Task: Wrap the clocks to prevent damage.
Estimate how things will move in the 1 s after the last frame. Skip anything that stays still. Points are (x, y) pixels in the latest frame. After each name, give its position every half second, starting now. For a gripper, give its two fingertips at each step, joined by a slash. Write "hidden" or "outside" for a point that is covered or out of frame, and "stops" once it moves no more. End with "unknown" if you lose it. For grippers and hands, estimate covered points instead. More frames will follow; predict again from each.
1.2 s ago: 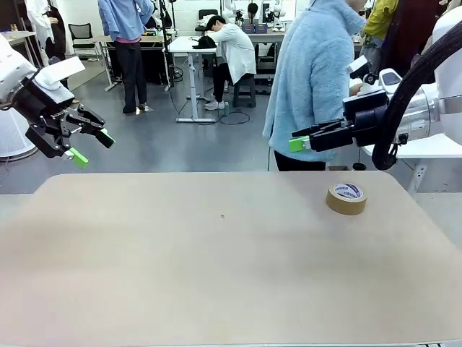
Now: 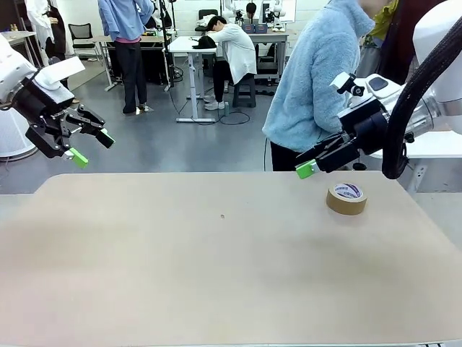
robot's left gripper: (87, 166)/(112, 147) (87, 165)/(112, 146) (77, 136)/(102, 124)
robot's right gripper: (299, 163)/(297, 174) (298, 163)/(297, 174) (323, 139)/(335, 146)

